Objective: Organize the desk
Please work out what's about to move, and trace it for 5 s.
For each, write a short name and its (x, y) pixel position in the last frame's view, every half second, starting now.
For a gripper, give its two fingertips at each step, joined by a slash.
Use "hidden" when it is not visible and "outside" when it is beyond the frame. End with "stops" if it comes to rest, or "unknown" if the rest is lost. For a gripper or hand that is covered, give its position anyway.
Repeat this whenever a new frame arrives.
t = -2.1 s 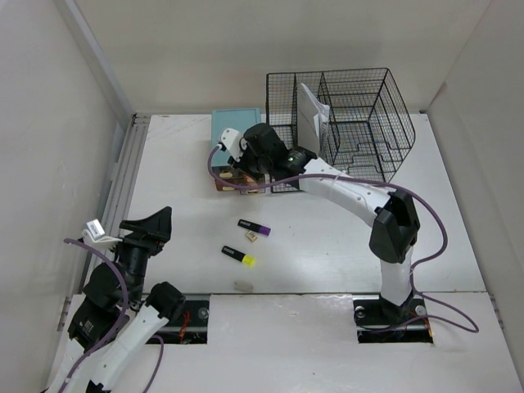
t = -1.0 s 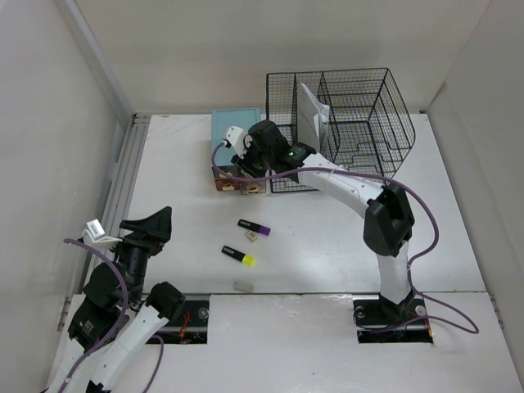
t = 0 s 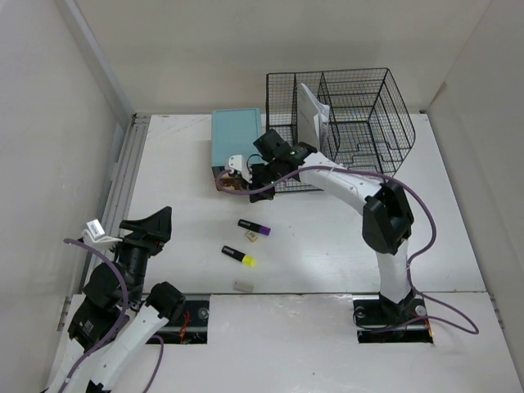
robot's left gripper: (155, 218)/(168, 207) (176, 217)/(188, 205) (217, 204)/(218, 203) (223, 189)/(231, 178) (228, 195)/(235, 186) (226, 193)/(232, 183) (228, 188)/(231, 184) (224, 191)/(230, 182) (229, 187)/(231, 185) (229, 188)/(230, 186) (230, 197)/(231, 195)
robot's right gripper: (251, 200)/(251, 200) (252, 179)/(252, 179) (254, 179)/(259, 166) (263, 153)/(269, 137) (271, 154)/(277, 140) (272, 155)/(277, 141) stops

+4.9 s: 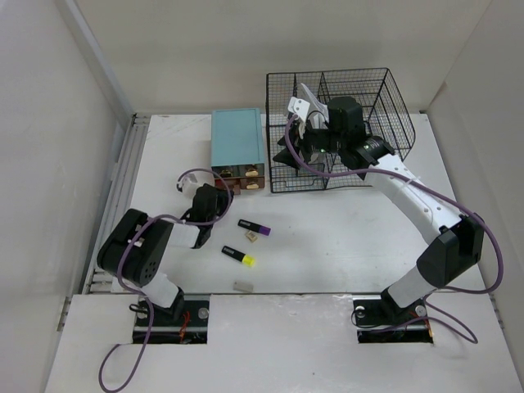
black highlighter with purple cap: (254, 228) (254, 228) (254, 228) (254, 228) (254, 228) (254, 228) (254, 228) (254, 228) (254, 228) (255, 231) (244, 223)
small tan eraser: (251, 237) (251, 237) (251, 237) (251, 237) (251, 237) (251, 237) (251, 237) (252, 237) (253, 237) (254, 241) (255, 247)
robot's left gripper: (230, 193)/(231, 191) (224, 206)/(233, 194) (222, 196)/(224, 194) (177, 186)/(192, 181) (167, 206)/(186, 204) (166, 206)/(186, 204) (165, 207)/(185, 205) stops
robot's right gripper: (272, 158)/(277, 143) (272, 158)/(277, 144) (274, 158)/(280, 143) (261, 164)/(265, 152) (252, 222)/(255, 208) (250, 231)/(253, 216) (244, 231)/(248, 213) (243, 232)/(249, 211) (244, 232)/(250, 211) (244, 229)/(246, 222) (238, 231)/(238, 225)

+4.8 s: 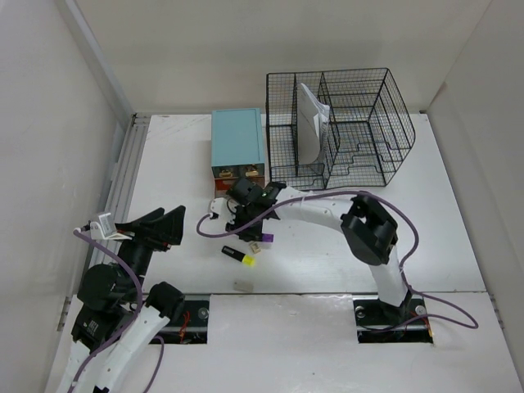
black highlighter with purple cap: (256, 237) (228, 205) (222, 189) (223, 182) (222, 185) (221, 188) (224, 189) stops
robot's right gripper: (246, 239)/(247, 233) (203, 200)/(203, 192) (212, 186)/(211, 179) (213, 184)/(210, 177) (213, 190)/(211, 184) (212, 190)/(210, 184) (216, 194)/(213, 184) (223, 188)/(223, 185) (230, 234)/(225, 212) (230, 254)/(236, 232) (222, 247)/(233, 229)

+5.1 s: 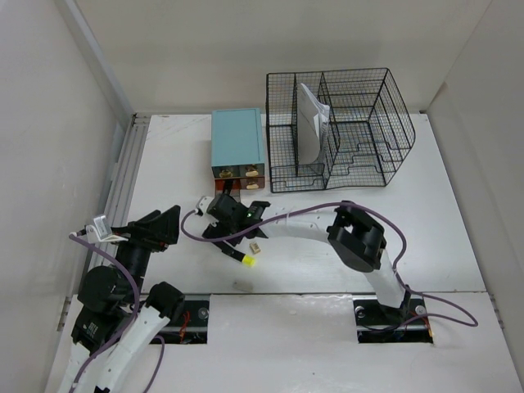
black highlighter with yellow cap: (238, 255) (238, 257) (239, 256) (235, 255) (226, 206) (219, 183) (222, 188) (225, 191) (227, 194) stops
robot's right gripper: (223, 247)/(234, 229) (225, 258)/(234, 241) (231, 262)/(238, 247) (232, 260)/(233, 253) (221, 183)/(222, 176) (213, 188)/(211, 182) (216, 191)/(215, 184) (218, 193)/(216, 186) (230, 199)/(227, 187) (224, 184)/(224, 184) (205, 207)/(205, 207)

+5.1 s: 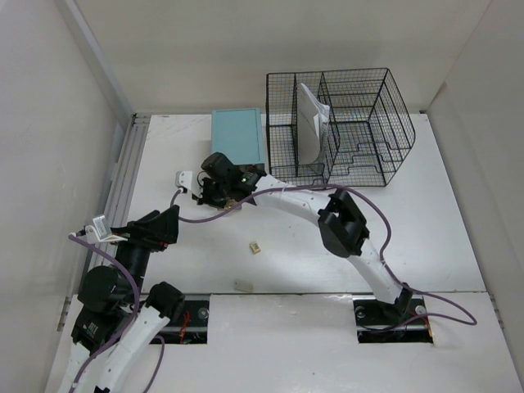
small clear drawer with gold knob: (228, 198) (228, 198) (229, 198) (229, 198) (229, 200) hidden hidden hidden (228, 183) stops
robot's left gripper: (157, 210)/(176, 205) (157, 210)/(176, 205) (157, 210)/(176, 205) (157, 210)/(176, 205) (157, 210)/(176, 205) (157, 210)/(176, 205) (157, 210)/(176, 205) (158, 210)/(177, 205) (188, 205)/(188, 205) (222, 206)/(233, 190) (239, 189)/(242, 180)
robot's right gripper: (205, 202)/(205, 202) (206, 190)/(206, 190) (209, 191)/(209, 191) (212, 194)/(212, 194) (223, 201)/(223, 201) (218, 206)/(218, 206) (230, 217)/(230, 217) (230, 187)/(230, 187) (253, 168)/(256, 161) (286, 124)/(304, 103) (298, 121)/(301, 117)

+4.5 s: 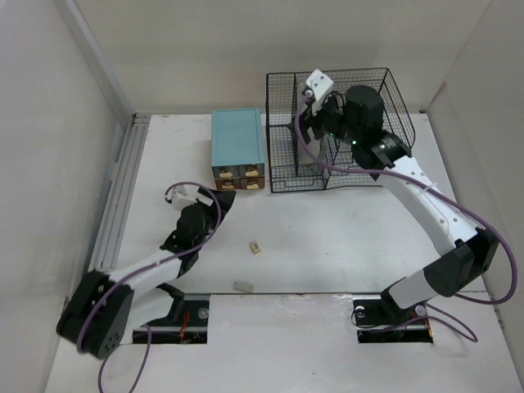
small clear drawer with gold knob: (252, 183) (252, 183) (252, 183) (252, 186) (253, 193) (253, 199) stops
robot's left gripper: (222, 206)/(233, 190) (239, 189)/(243, 180) (248, 187)/(252, 177) (252, 186)/(254, 180) (253, 199)/(255, 194) (247, 215)/(256, 198) (246, 197)/(247, 196) (233, 244)/(243, 241) (238, 253)/(245, 253) (243, 258)/(245, 259) (246, 261)/(247, 262)
robot's right gripper: (286, 124)/(304, 103) (298, 121)/(301, 117) (299, 123)/(302, 119) (300, 125)/(303, 121) (299, 127)/(301, 123) (296, 132)/(300, 125) (277, 190)/(274, 176) (269, 232)/(261, 216) (263, 248)/(256, 233) (256, 256)/(249, 241) (254, 252)/(249, 237)

